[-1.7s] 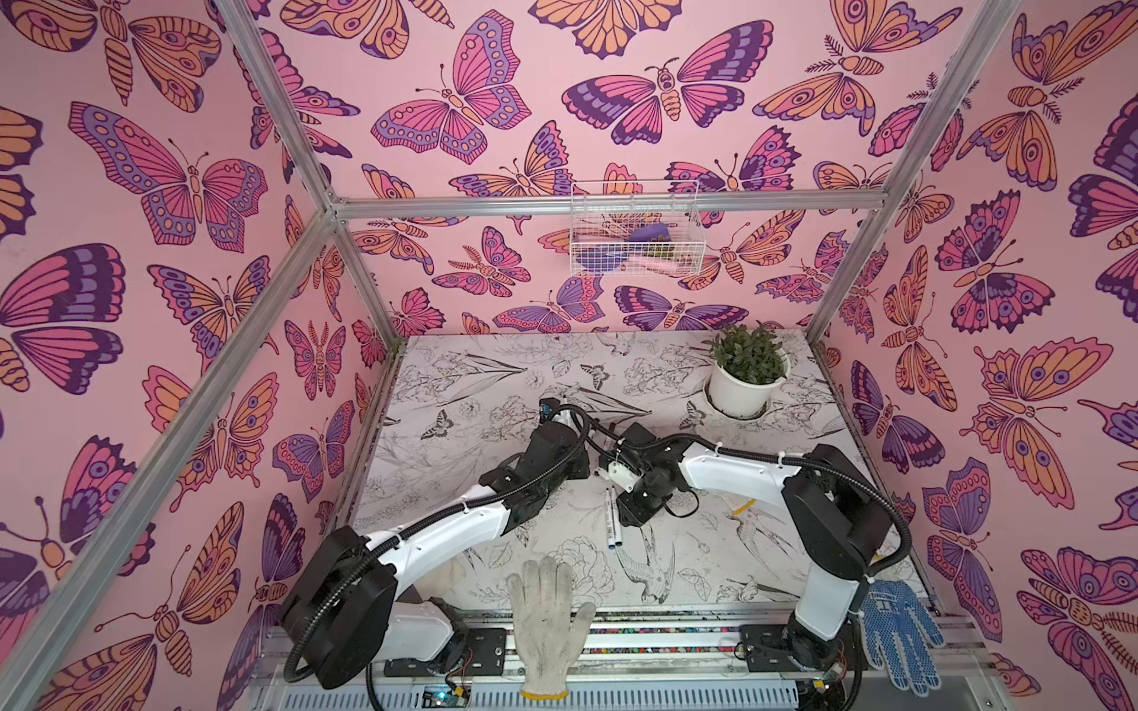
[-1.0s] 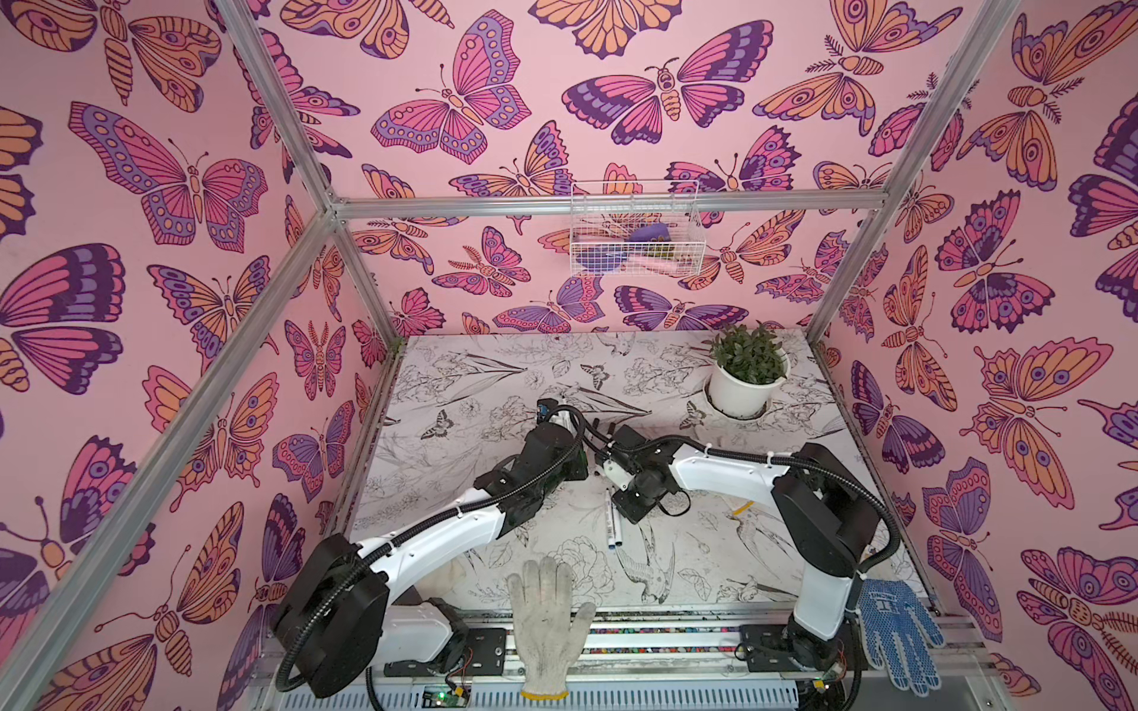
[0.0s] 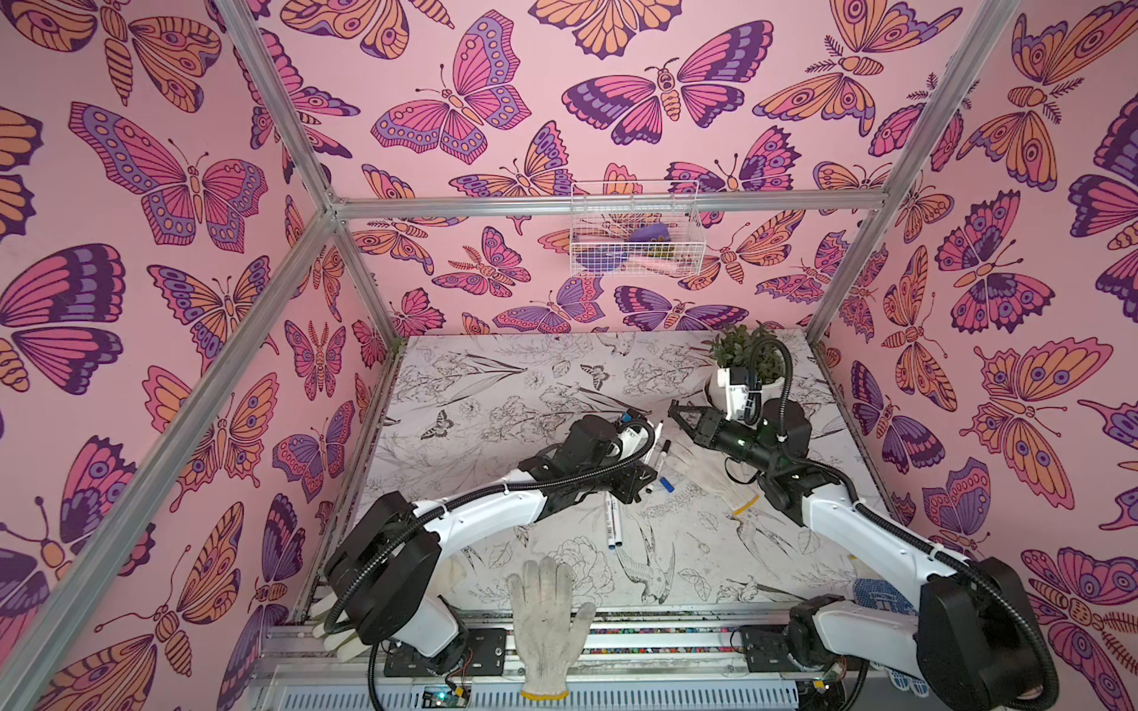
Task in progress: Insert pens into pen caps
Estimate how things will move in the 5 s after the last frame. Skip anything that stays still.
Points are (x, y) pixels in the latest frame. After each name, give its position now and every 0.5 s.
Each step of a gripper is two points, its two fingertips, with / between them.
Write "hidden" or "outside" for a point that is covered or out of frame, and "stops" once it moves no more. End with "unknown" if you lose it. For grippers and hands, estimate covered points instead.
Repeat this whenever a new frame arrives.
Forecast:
white pen with black tip: (653, 444) (656, 444) (660, 443) (664, 441) (667, 437) (667, 437) (667, 436) (669, 432) stops
left gripper: (645, 462)/(653, 467) (649, 462)/(656, 467) (653, 461)/(660, 466) (657, 459)/(665, 465) (661, 457)/(669, 462) (662, 457)/(670, 462) (663, 454)/(672, 460) (665, 448)/(676, 455) (669, 440)/(680, 447) stops

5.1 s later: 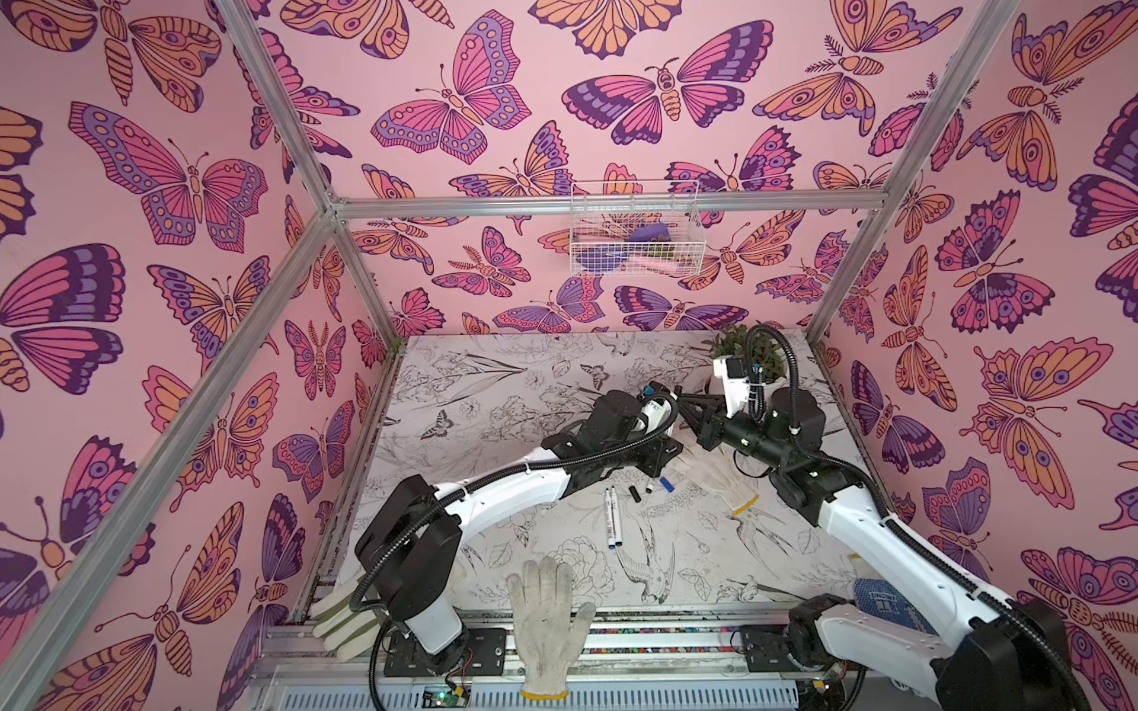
white pen with black tip: (672, 423) (668, 432) (665, 437) (652, 429) (637, 428) (626, 453) (626, 453) hidden (626, 453) stops
black pen cap: (677, 395) (676, 405) (676, 411) (661, 401) (647, 393) hidden hidden hidden (631, 430) stops
left gripper: (667, 437)/(677, 444) (662, 447)/(673, 454) (660, 453)/(670, 460) (648, 444)/(658, 451) (634, 439)/(645, 445) (623, 453)/(636, 456) (620, 461)/(634, 464) (622, 481)/(638, 485) (606, 510)/(622, 515) stops
right gripper: (679, 396)/(677, 403) (677, 405)/(674, 412) (677, 409)/(673, 418) (693, 406)/(698, 429) (711, 405)/(722, 440) (722, 413)/(729, 445) (721, 415)/(728, 446) stops

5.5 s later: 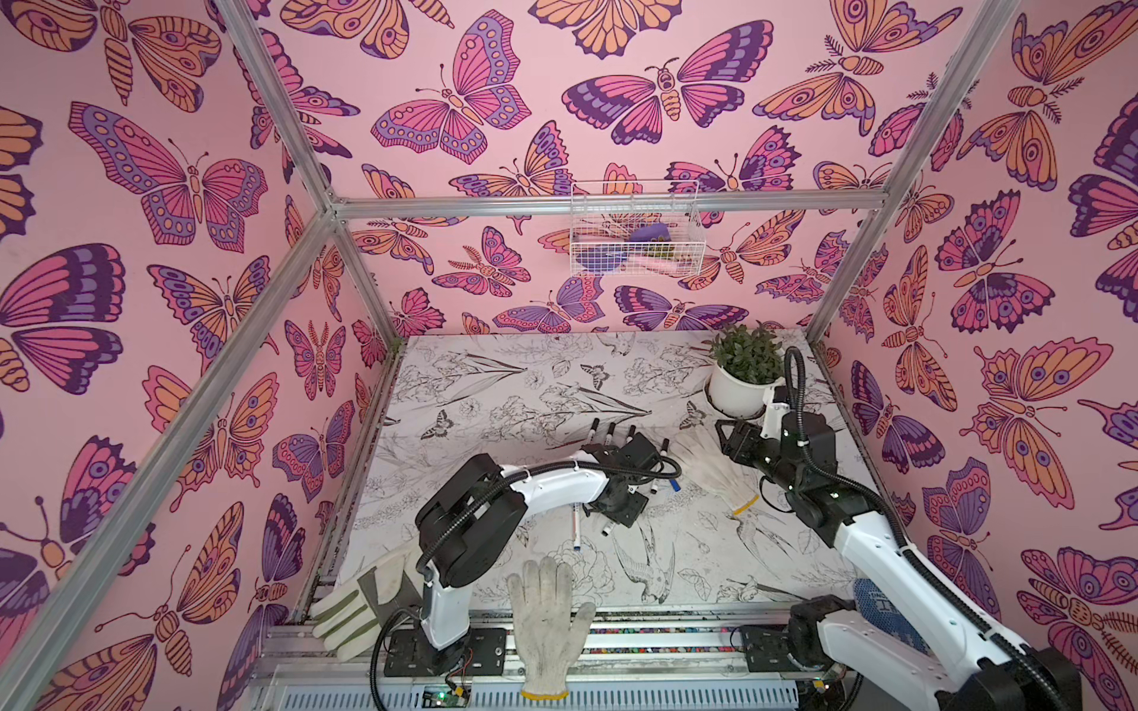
white pen with black tip: (613, 508) (660, 442) (664, 439) (670, 438) (660, 433) (619, 419) (609, 414) (603, 416) stops
black pen cap: hidden (654, 511) (667, 520) (680, 530) (695, 544) (712, 561) (724, 577) (718, 574) (705, 564) (711, 466) (712, 463)
left gripper: (615, 503)/(626, 508) (653, 453)/(664, 458) (660, 450)/(671, 455) (665, 451)/(677, 456) (653, 450)/(664, 455) (612, 440)/(622, 443) (602, 437)/(611, 441) (596, 439)/(605, 443) stops
right gripper: (717, 421)/(724, 451) (678, 434)/(689, 455) (675, 433)/(685, 453) (679, 430)/(685, 449) (689, 448)/(692, 464) (700, 521)/(711, 531) (712, 570)/(728, 576) (709, 569)/(722, 573) (701, 561)/(710, 562) (709, 464)/(716, 467) (712, 459)/(719, 464)

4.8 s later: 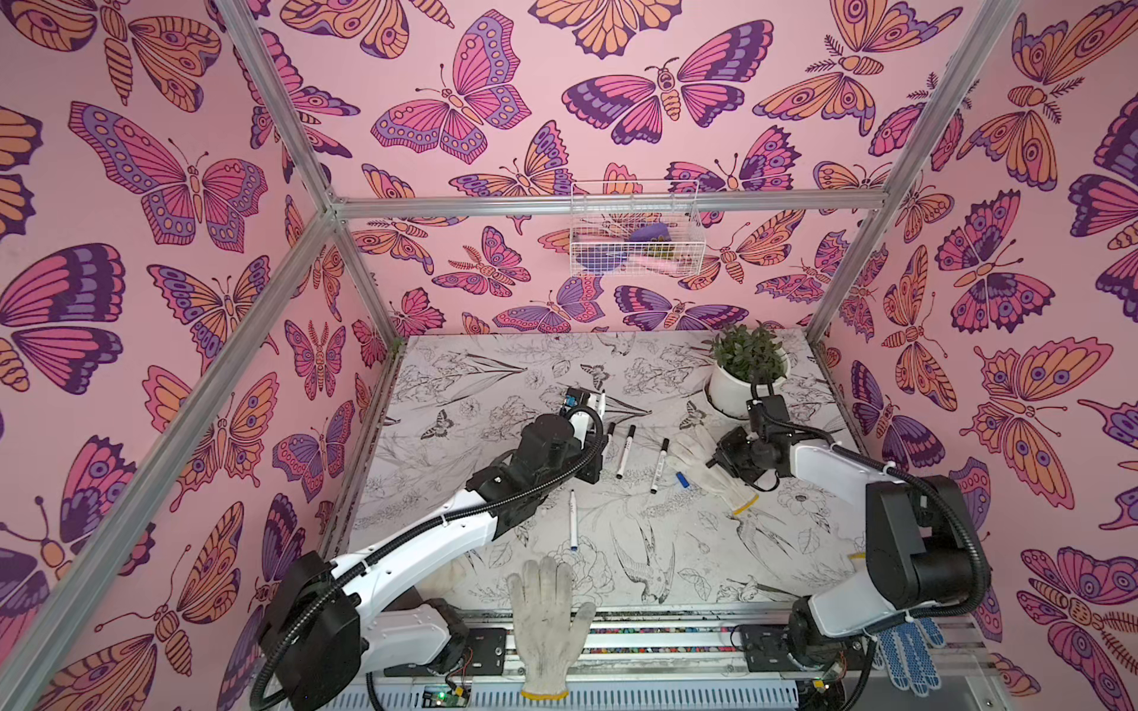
blue pen cap: (683, 480) (683, 480) (683, 480) (674, 483) (663, 488) (650, 491) (645, 492) (652, 491) stops
white marker with black cap: (660, 466) (660, 466) (660, 466) (649, 463) (633, 460) (635, 460) (640, 460) (638, 460) (632, 459) stops
white glove with yellow cuff: (713, 473) (713, 473) (713, 473) (705, 471) (693, 468) (690, 466) (690, 466) (687, 464) stops
right gripper: (709, 460)/(717, 464) (716, 458)/(724, 464) (714, 465)/(722, 470) (705, 459)/(712, 465) (695, 447)/(700, 454) (682, 452)/(688, 458) (674, 458)/(681, 464) (671, 462)/(679, 467) (667, 460)/(676, 466) stops

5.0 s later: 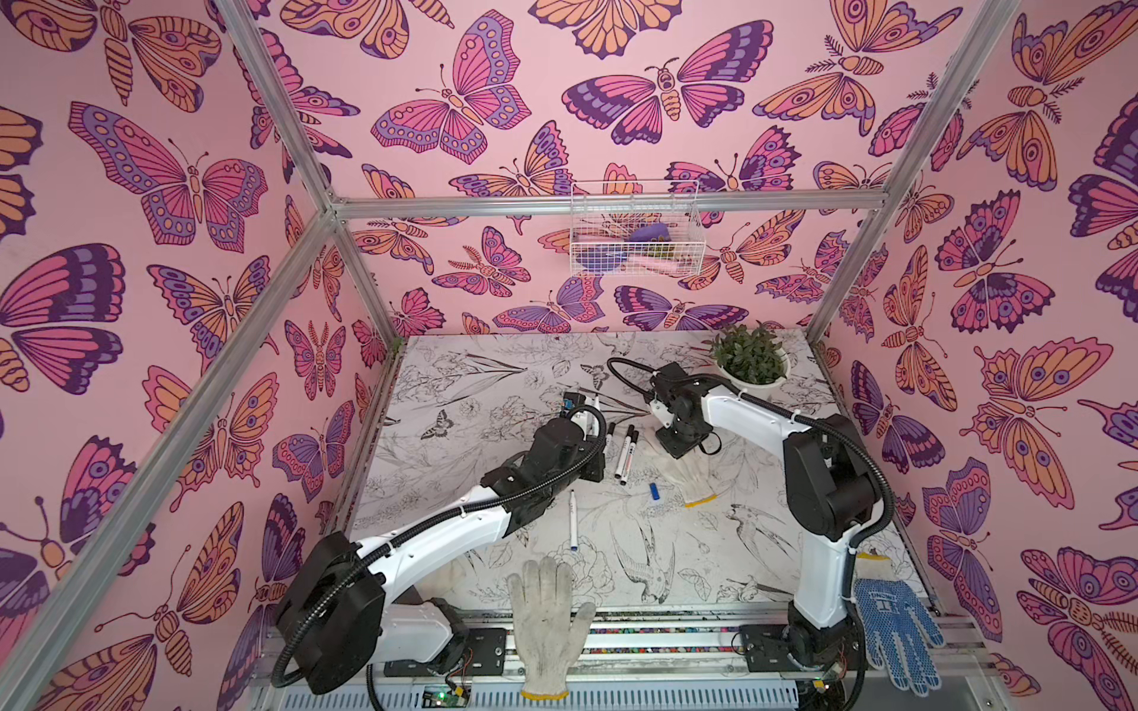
white pen with black tip: (594, 423) (592, 421) (592, 421) (614, 429) (635, 434) (644, 436) stops
black pen cap: hidden hidden hidden (685, 414) (674, 409) (665, 404) (661, 406) (660, 409) (660, 412) stops
left gripper: (592, 444)/(601, 448) (590, 444)/(599, 448) (589, 443)/(597, 446) (609, 446)/(618, 451) (629, 451)/(639, 456) (637, 454)/(648, 459) (638, 455)/(649, 460) stops
right gripper: (669, 451)/(677, 457) (665, 453)/(674, 459) (658, 451)/(667, 457) (674, 420)/(680, 428) (672, 399)/(675, 407) (665, 392)/(667, 401) (661, 394)/(663, 403) (660, 397)/(662, 405) (660, 401)/(662, 409) (658, 406)/(660, 413) (654, 411)/(656, 418)

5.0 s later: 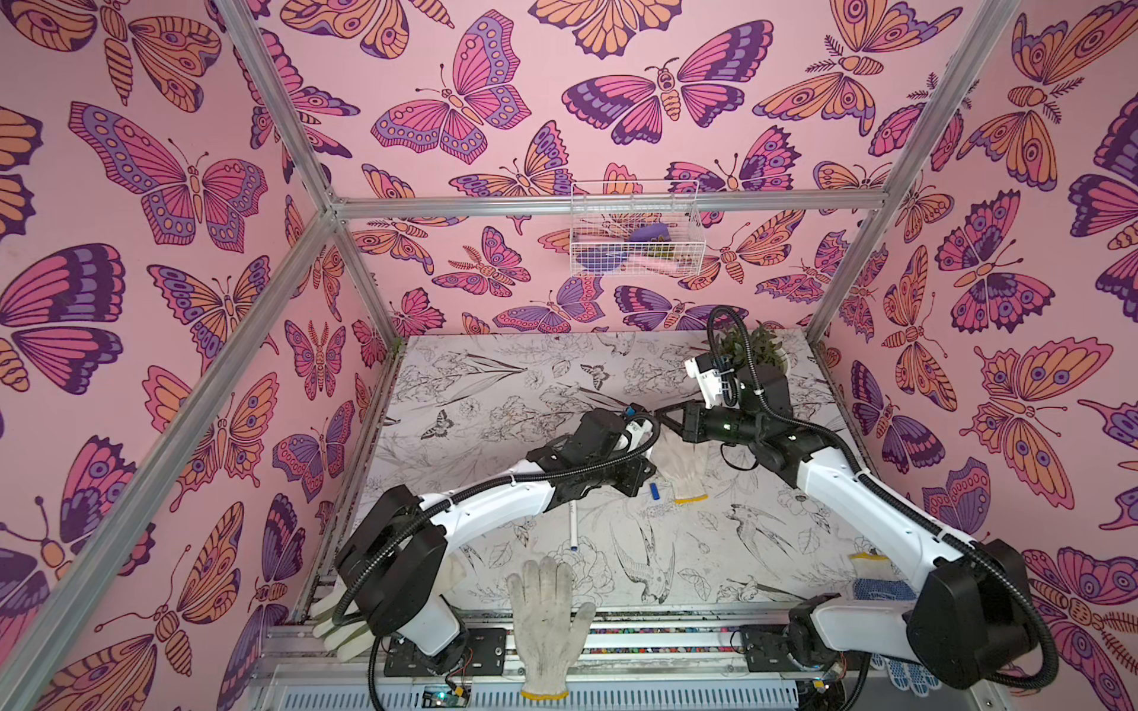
white pen with black tip: (647, 441) (647, 444) (644, 450) (648, 447) (651, 445) (621, 439) hidden hidden (603, 455) stops
black pen cap: (656, 419) (656, 425) (651, 435) (658, 434) (657, 425) (628, 421) hidden hidden (610, 434) stops
left gripper: (642, 460)/(653, 467) (640, 466)/(649, 473) (635, 471)/(645, 478) (643, 467)/(653, 474) (647, 464)/(658, 471) (614, 460)/(625, 466) (598, 461)/(613, 467) (583, 484)/(600, 489) (570, 512)/(588, 517) (573, 527)/(585, 531) (585, 517)/(596, 523)
right gripper: (654, 411)/(656, 418) (654, 418)/(656, 425) (649, 427)/(653, 434) (655, 428)/(658, 440) (658, 418)/(666, 432) (685, 405)/(694, 417) (688, 411)/(695, 424) (687, 415)/(695, 428) stops

